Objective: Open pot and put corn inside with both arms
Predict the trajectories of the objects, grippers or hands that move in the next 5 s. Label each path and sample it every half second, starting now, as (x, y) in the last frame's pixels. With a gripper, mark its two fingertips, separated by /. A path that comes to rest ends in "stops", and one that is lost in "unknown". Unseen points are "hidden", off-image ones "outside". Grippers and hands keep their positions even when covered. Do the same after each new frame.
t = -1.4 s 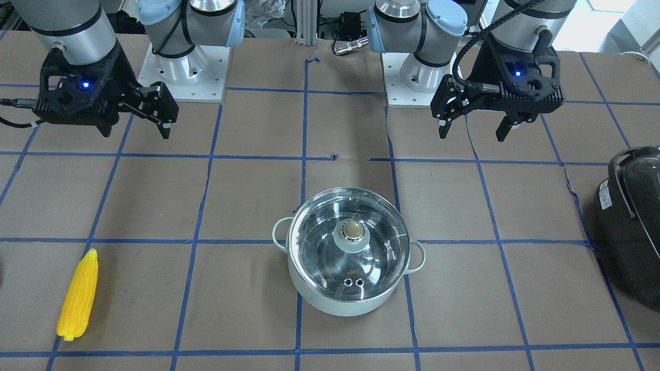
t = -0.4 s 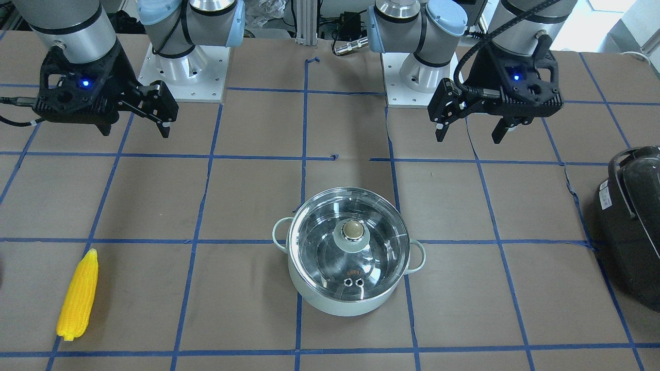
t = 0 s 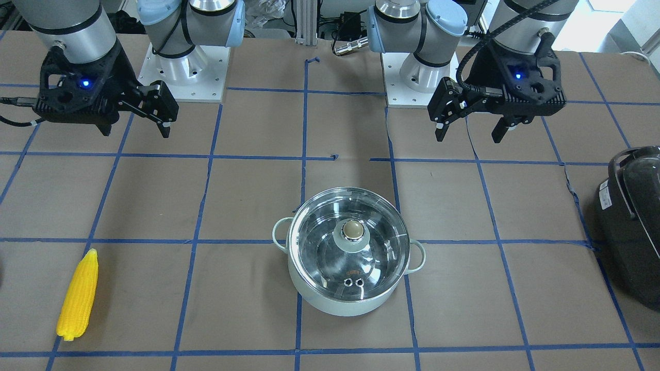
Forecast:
glass pot lid: (350, 243) (350, 243) (350, 243) (350, 243) (350, 243) (350, 243) (350, 243) (352, 243) (388, 238) (429, 235) (478, 238)
robot's left gripper: (491, 140)/(440, 139) (491, 138)/(439, 137) (490, 141)/(439, 140) (452, 181)/(400, 179) (395, 224)/(348, 224) (375, 236)/(335, 237) (369, 238)/(337, 239) (365, 238)/(341, 239) (374, 226)/(349, 226) (466, 230)/(440, 231) (531, 236)/(509, 237)
robot's right gripper: (165, 134)/(111, 132) (164, 134)/(110, 132) (163, 134)/(109, 132) (163, 134)/(109, 131) (164, 134)/(109, 132) (163, 134)/(109, 132) (150, 138)/(95, 135) (92, 155)/(36, 147) (82, 197)/(28, 192) (100, 237)/(52, 235) (102, 273)/(56, 272)

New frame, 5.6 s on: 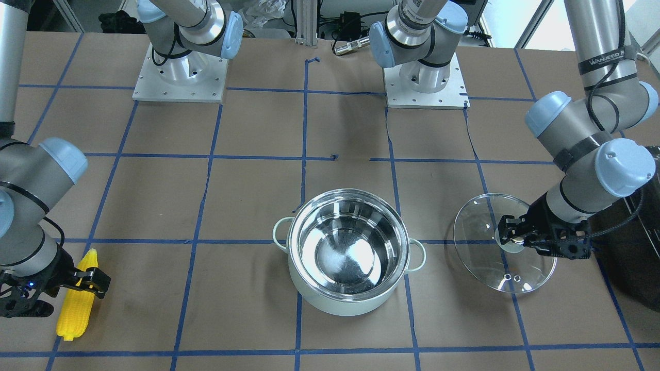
yellow corn cob: (78, 295) (78, 295) (71, 298) (110, 292) (224, 269) (329, 249) (336, 251) stops
robot's left gripper: (522, 242)/(502, 241) (526, 245)/(507, 243) (527, 246)/(507, 245) (523, 247)/(504, 246) (523, 246)/(503, 245) (535, 246)/(502, 244) (555, 234)/(514, 230) (553, 194)/(506, 191) (500, 155)/(450, 154) (471, 133)/(419, 130) (476, 105)/(422, 102)
robot's right gripper: (101, 293)/(57, 292) (102, 298)/(62, 297) (81, 307)/(61, 306) (119, 298)/(100, 297) (262, 265)/(242, 263) (335, 247)/(317, 247) (348, 244)/(328, 245) (345, 245)/(300, 245) (267, 242)/(214, 236) (177, 178)/(122, 169) (170, 131)/(115, 125)

